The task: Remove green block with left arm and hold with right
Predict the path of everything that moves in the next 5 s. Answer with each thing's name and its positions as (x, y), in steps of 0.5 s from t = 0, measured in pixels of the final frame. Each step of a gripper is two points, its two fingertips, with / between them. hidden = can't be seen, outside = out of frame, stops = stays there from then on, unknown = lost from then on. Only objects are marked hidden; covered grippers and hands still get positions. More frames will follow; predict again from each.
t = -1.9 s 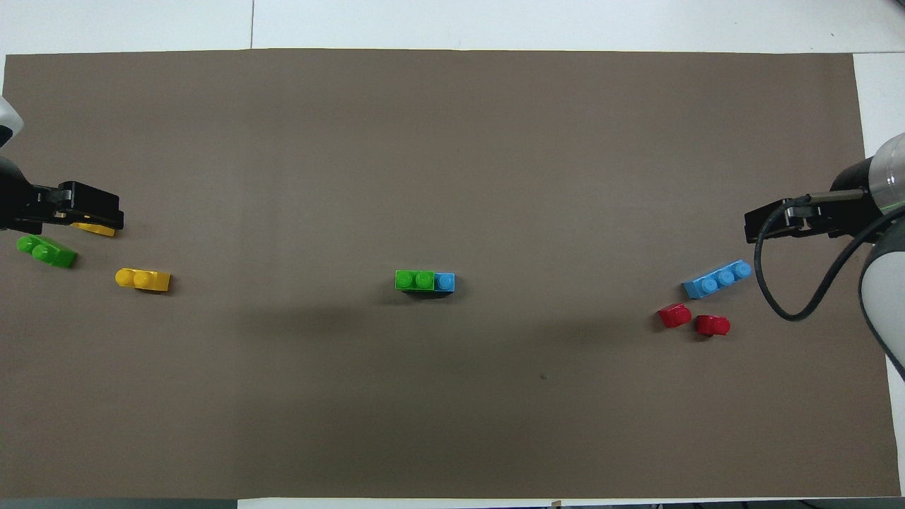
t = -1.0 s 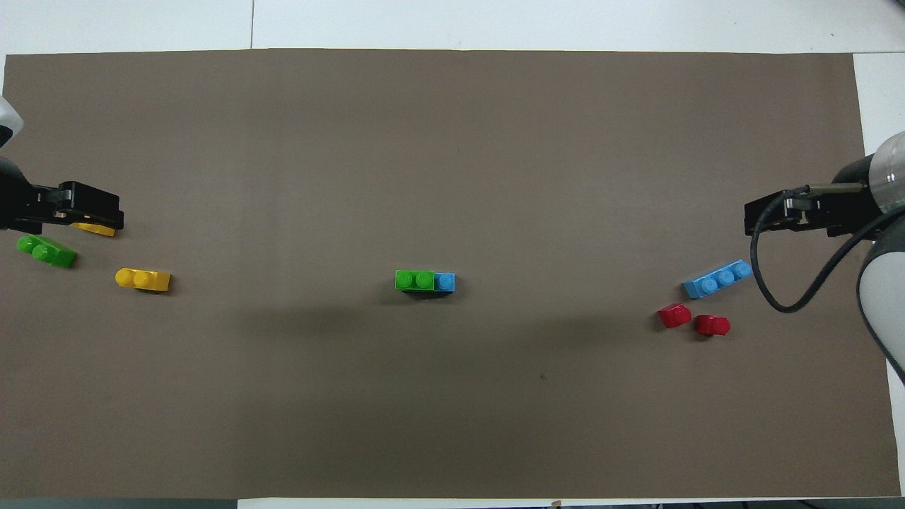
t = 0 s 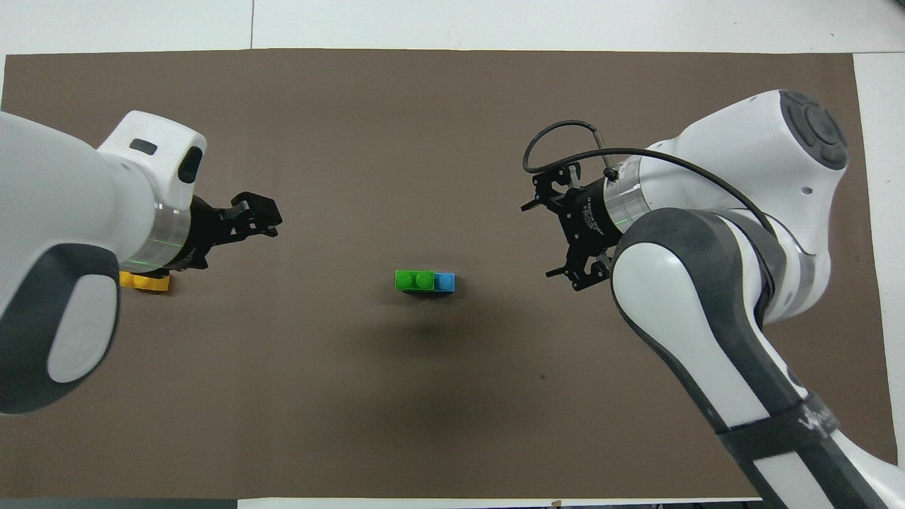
green block: (416, 281) (416, 281) (416, 281) (416, 281) (416, 281) (416, 281) (416, 281) (416, 281) (415, 276) (396, 270) (361, 258)
long blue block: (426, 283) (426, 283) (426, 283) (426, 283) (426, 283) (426, 283) (426, 283) (426, 282) (429, 278) (430, 277) (478, 249)
robot's left gripper: (267, 227)/(202, 257) (341, 227)/(311, 287) (378, 232)/(373, 293) (386, 227)/(390, 283) (391, 236)/(398, 289) (399, 248)/(407, 300) (399, 248)/(406, 299) (401, 261)/(405, 288) (405, 267)/(407, 285) (388, 262)/(390, 282) (351, 248)/(352, 269)
robot's right gripper: (556, 269)/(532, 210) (502, 271)/(492, 216) (476, 281)/(472, 228) (460, 296)/(458, 245) (449, 304)/(447, 257) (444, 289)/(443, 271) (444, 289)/(443, 271) (445, 288)/(444, 270) (446, 285)/(445, 267) (446, 284)/(445, 266) (477, 259)/(475, 240)

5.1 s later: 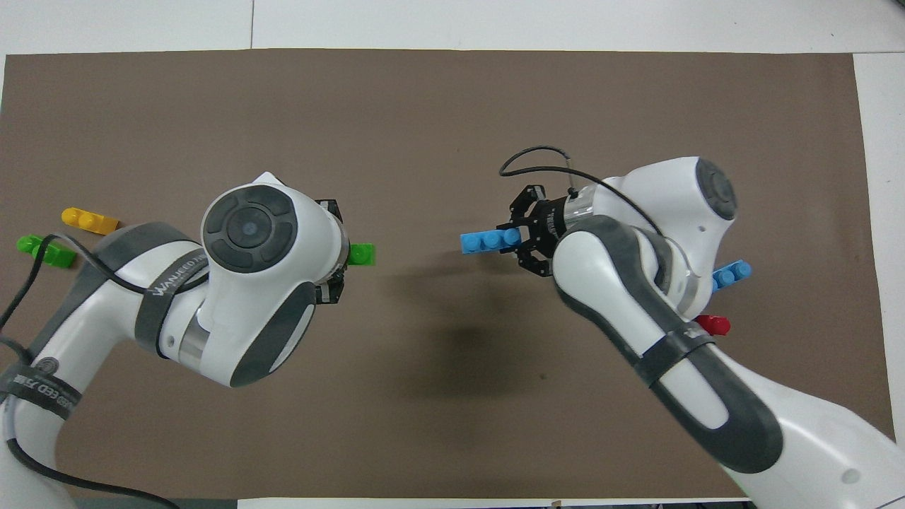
green block: (352, 255) (289, 236) (195, 223) (175, 215) stops
long blue block: (491, 242) (579, 234) (641, 244) (654, 248) stops
robot's left gripper: (338, 242)/(339, 263) (224, 215)/(221, 235) (165, 206)/(159, 225) (170, 199)/(161, 215) (169, 193)/(158, 208) (172, 170)/(142, 210) (147, 170)/(97, 203) (121, 199)/(51, 218) (107, 204)/(33, 223) (96, 202)/(18, 222) (85, 213)/(4, 228)
robot's right gripper: (504, 249)/(502, 231) (649, 242)/(643, 224) (670, 248)/(665, 231) (668, 250)/(663, 233) (689, 252)/(672, 204) (760, 235)/(710, 199) (805, 230)/(732, 225) (809, 217)/(735, 215) (835, 198)/(756, 200) (834, 204)/(755, 205) (833, 212)/(755, 214)

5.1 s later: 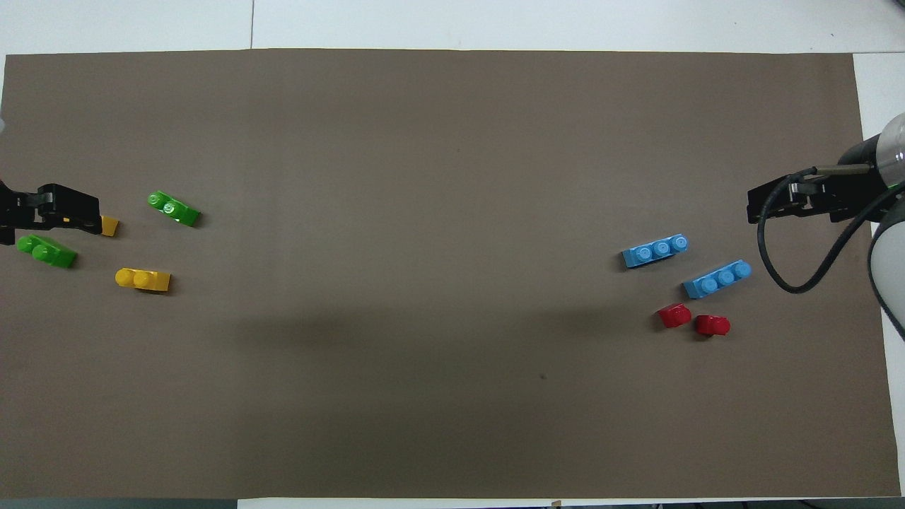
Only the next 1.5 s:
robot's left gripper: (90, 222)/(7, 233) (100, 238)/(20, 244) (96, 236)/(15, 242) (90, 234)/(9, 241)

